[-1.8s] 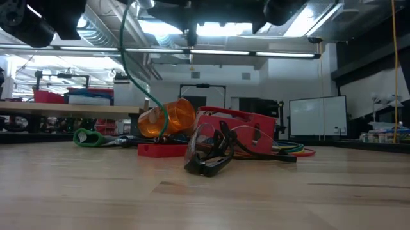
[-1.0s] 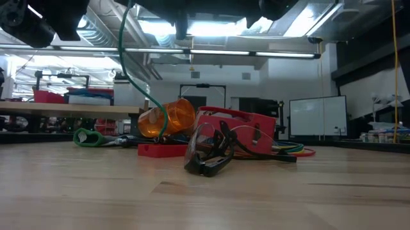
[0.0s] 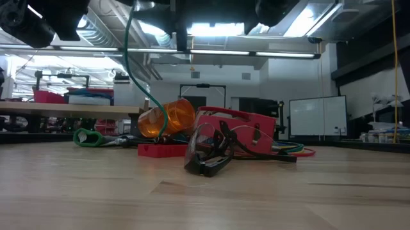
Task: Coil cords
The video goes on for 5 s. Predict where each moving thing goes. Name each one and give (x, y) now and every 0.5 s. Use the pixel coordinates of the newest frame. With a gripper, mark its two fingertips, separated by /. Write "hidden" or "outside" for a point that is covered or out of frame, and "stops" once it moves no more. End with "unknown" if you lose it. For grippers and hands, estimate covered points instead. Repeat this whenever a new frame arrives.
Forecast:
green cord: (138, 83) (134, 84) (130, 86) (132, 84) (141, 78) (149, 73) (160, 70) (184, 68) (176, 64) (185, 57) (203, 63)
black spool: hidden hidden hidden hidden hidden hidden (136, 1) (97, 8) (83, 10) hidden hidden
robot's left gripper: outside outside outside outside (115, 20)/(115, 20) outside outside outside outside outside outside
robot's right gripper: outside/(133, 16) (127, 15)/(127, 17) (134, 26)/(134, 27) (143, 1)/(143, 2) outside (163, 44)/(163, 44) (165, 29)/(165, 30) outside (175, 19)/(175, 19) (186, 55)/(186, 55) (189, 36)/(189, 37)

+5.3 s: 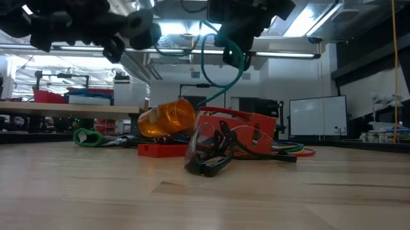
green cord: (214, 66) (162, 83) (120, 94) (130, 88) (131, 93) (141, 91) (149, 86) (148, 87) (148, 85) (148, 82) (170, 76)
black spool: (141, 29) (130, 46) (121, 50) (122, 25) (125, 30) (135, 28) (143, 21) (142, 19) (138, 16) hidden hidden
robot's left gripper: (128, 23)/(128, 23) (107, 62)/(107, 62) (109, 33)/(109, 33) (104, 16)/(104, 16) (110, 30)/(110, 30) (118, 22)/(118, 22) (130, 13)/(130, 13) (130, 15)/(129, 14) (133, 9)/outside outside (136, 32)/(128, 22)
robot's right gripper: (219, 44)/(219, 46) (204, 36)/(204, 51) outside/(173, 17) outside/(155, 18) outside/(146, 22) (147, 9)/(149, 31) (148, 14)/(150, 34) (150, 22)/(150, 24) (150, 21)/(150, 22) outside outside

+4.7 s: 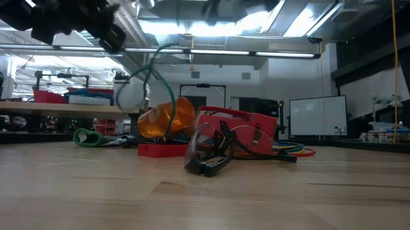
green cord: (149, 80) (184, 73) (220, 66) (248, 62) (249, 64) (250, 61) (249, 63) (244, 68) (234, 62) (238, 62) (256, 77)
robot's left gripper: (120, 9)/outside (159, 34)/(155, 26) (225, 51)/(225, 45) (243, 60)/(244, 56) (244, 57)/(246, 55) (244, 57)/(246, 57) (241, 65)/(242, 65) (230, 91)/(230, 91) (229, 96)/(230, 96) (233, 42)/(234, 36) outside

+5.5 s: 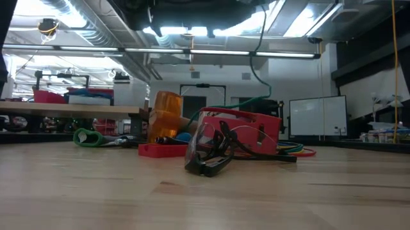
green cord: (255, 81) (249, 86) (292, 94) (296, 94) (275, 88) (261, 87) (258, 88) stops
robot's left gripper: (252, 15)/(255, 10) (250, 22)/(253, 18) (249, 33)/(252, 28) (250, 38)/(253, 33) (261, 50)/(265, 47) (268, 49)/(272, 45) (268, 52)/(272, 49) (270, 53)/(270, 53) (269, 54)/(269, 54) (267, 57)/(268, 56) (266, 57)/(270, 53)
robot's right gripper: outside outside outside (326, 4)/(325, 5) outside outside outside outside outside outside outside

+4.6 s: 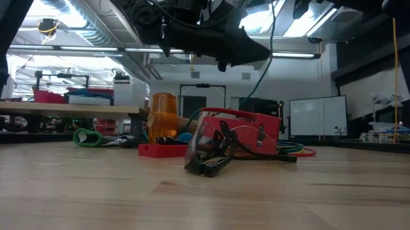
green cord: (257, 86) (256, 86) (253, 86) (250, 85) (245, 86) (240, 89) (233, 92) (229, 96) (230, 96) (233, 91) (231, 92)
black spool: hidden hidden hidden hidden hidden hidden (284, 33) (265, 64) (249, 70) (243, 33) (254, 11)
robot's left gripper: (267, 57)/(269, 54) (266, 56)/(270, 52) (267, 52)/(271, 48) (267, 50)/(271, 46) (267, 57)/(267, 57) (257, 73)/(257, 73) (250, 77)/(250, 77) (253, 74)/(253, 74) (256, 71)/(256, 71) (255, 73)/(255, 73) (258, 73)/(259, 71)
robot's right gripper: outside outside outside outside outside outside (293, 46)/(293, 47) (278, 90)/(278, 90) (253, 70)/(253, 70) (247, 36)/(247, 36) (260, 9)/(260, 10)

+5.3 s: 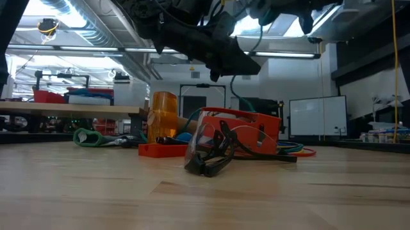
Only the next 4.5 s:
green cord: (234, 92) (242, 91) (244, 93) (239, 97) (234, 102) (238, 104) (240, 101) (244, 97) (247, 92) (251, 90)
black spool: (263, 7) (271, 7) (276, 21) (278, 54) (281, 86) (258, 91) (242, 71) (252, 50) (258, 29) (260, 18)
robot's left gripper: (258, 72)/(259, 70) (258, 72)/(259, 70) (258, 73)/(258, 73) (246, 84)/(246, 84) (245, 84)/(245, 84) (251, 79)/(251, 79) (254, 77)/(254, 77) (257, 75)/(257, 75) (263, 63)/(264, 63) (263, 63)/(265, 61)
robot's right gripper: (271, 8)/(271, 9) (279, 10)/(279, 10) (286, 1)/(286, 1) (301, 35)/(301, 36) (285, 83)/(285, 84) (257, 90)/(258, 90) (240, 67)/(240, 67) (257, 50)/(257, 51) (264, 29)/(264, 29) (265, 19)/(265, 20)

